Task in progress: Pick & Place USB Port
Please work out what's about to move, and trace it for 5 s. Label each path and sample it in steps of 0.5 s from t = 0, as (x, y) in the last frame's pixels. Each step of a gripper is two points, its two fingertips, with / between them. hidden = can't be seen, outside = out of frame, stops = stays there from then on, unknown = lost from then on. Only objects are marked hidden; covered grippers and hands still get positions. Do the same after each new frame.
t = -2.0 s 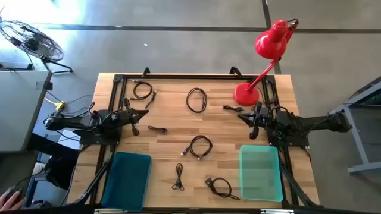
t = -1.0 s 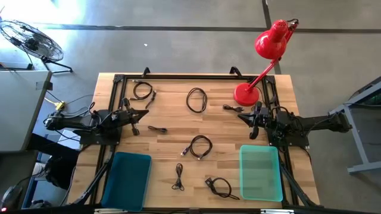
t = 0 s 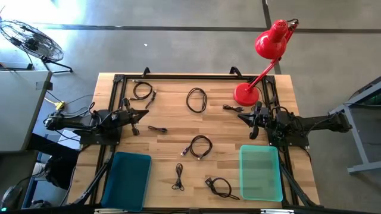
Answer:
robot's left gripper: (149, 112)/(149, 112) (149, 110)/(149, 110) (149, 112)/(149, 112) (150, 113)/(150, 113) (150, 113)/(150, 113) (149, 111)/(149, 111) (149, 110)/(149, 111) (149, 110)/(149, 111) (149, 112)/(150, 113) (150, 115)/(150, 116) (143, 107)/(144, 108)
robot's right gripper: (237, 115)/(237, 115) (240, 110)/(240, 110) (248, 102)/(248, 102) (259, 96)/(259, 96) (258, 113)/(262, 111) (252, 119)/(260, 116) (250, 118)/(258, 115) (253, 117)/(261, 113) (256, 117)/(257, 116) (258, 117)/(259, 117) (240, 103)/(241, 102)

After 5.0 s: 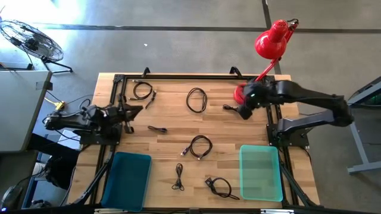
thin black USB cable: hidden (221, 91) (216, 101) (241, 140) hidden hidden hidden (252, 162) stops
robot's left gripper: (143, 107)/(144, 108) (150, 103)/(150, 105) (164, 99)/(164, 109) (164, 97)/(165, 108) (165, 100)/(164, 111) (164, 106)/(163, 116) (162, 113)/(160, 123) (162, 109)/(161, 119) (162, 110)/(160, 120) stops
robot's right gripper: (240, 103)/(241, 102) (218, 96)/(218, 94) (215, 108)/(215, 106) (241, 147)/(241, 146) (252, 163)/(253, 162) (250, 166)/(251, 165) (242, 165)/(247, 162) (216, 155)/(217, 148) (213, 151)/(210, 145) (209, 155)/(206, 149) (206, 149)/(205, 148)

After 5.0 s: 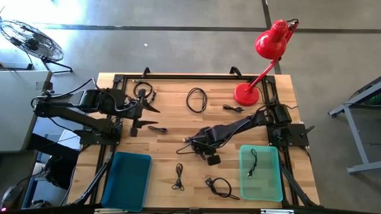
coiled black cable with silver plugs: (199, 146) (189, 130) (177, 111) (170, 111) (159, 120) (148, 129) (135, 151) (130, 170) (133, 172) (133, 171) (132, 169)
robot's left gripper: (161, 112)/(159, 122) (161, 112)/(159, 122) (167, 108)/(165, 117) (180, 107)/(177, 114) (174, 101)/(174, 101) (149, 113)/(149, 113) (121, 157)/(121, 158) (131, 165)/(131, 165) (133, 168)/(133, 170) (130, 170)/(129, 176) (131, 170)/(131, 176)
robot's right gripper: (206, 149)/(205, 148) (194, 131)/(194, 131) (186, 122)/(186, 122) (184, 120)/(184, 120) (185, 114)/(185, 112) (200, 100)/(201, 92) (202, 100)/(203, 93) (202, 103)/(202, 96) (204, 108)/(204, 101) stops

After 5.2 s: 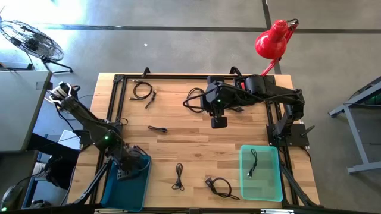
coiled black cable with silver plugs: (132, 168) (132, 183) (132, 186) stops
robot's left gripper: (130, 167)/(130, 174) (125, 176)/(125, 183) (126, 135)/(127, 143) (136, 107)/(137, 115) (146, 97)/(147, 105) (145, 97)/(148, 103) (145, 102)/(147, 107) (149, 101)/(151, 106) (149, 104)/(151, 110) (148, 104)/(150, 109) (146, 100)/(148, 105)

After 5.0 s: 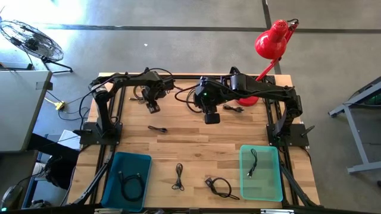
short bundled black USB cable: (148, 98) (148, 97) (147, 98) (150, 101) (157, 103) (165, 94) (170, 84) (164, 71) (168, 71) (171, 72) (177, 72)
robot's left gripper: (146, 100)/(148, 105) (143, 97)/(145, 102) (143, 101)/(143, 101) (145, 105)/(145, 105) (152, 107)/(152, 107) (163, 101)/(163, 101) (166, 90)/(166, 90) (164, 81)/(164, 81) (167, 77)/(167, 77) (170, 79)/(170, 79) (179, 80)/(179, 80)
robot's right gripper: (200, 108)/(200, 102) (200, 109)/(199, 103) (200, 109)/(200, 103) (200, 109)/(200, 103) (197, 106)/(196, 102) (202, 91)/(202, 90) (204, 88)/(204, 87) (192, 87)/(190, 79) (181, 83)/(179, 73) (180, 79)/(179, 67) (178, 82)/(177, 71)

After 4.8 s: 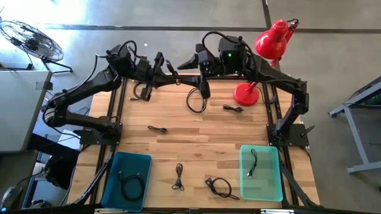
short bundled black USB cable: (173, 73) (183, 71) (188, 74) (228, 92) hidden (261, 166) hidden hidden (246, 166) stops
robot's left gripper: (175, 81)/(175, 81) (183, 80)/(183, 80) (183, 79)/(183, 79) (174, 76)/(174, 76) (179, 80)/(179, 80) (188, 93)/(188, 94) (186, 100)/(186, 100) (177, 105)/(177, 105) (163, 102)/(163, 102) (160, 107)/(160, 107) (159, 111)/(159, 111)
robot's right gripper: (179, 80)/(179, 68) (177, 81)/(177, 71) (183, 77)/(183, 76) (229, 101)/(229, 100) (248, 148)/(249, 147) (252, 164)/(253, 164) (250, 161)/(253, 159) (235, 157)/(238, 153) (225, 156)/(224, 152) (219, 141)/(219, 135) (214, 155)/(214, 149)

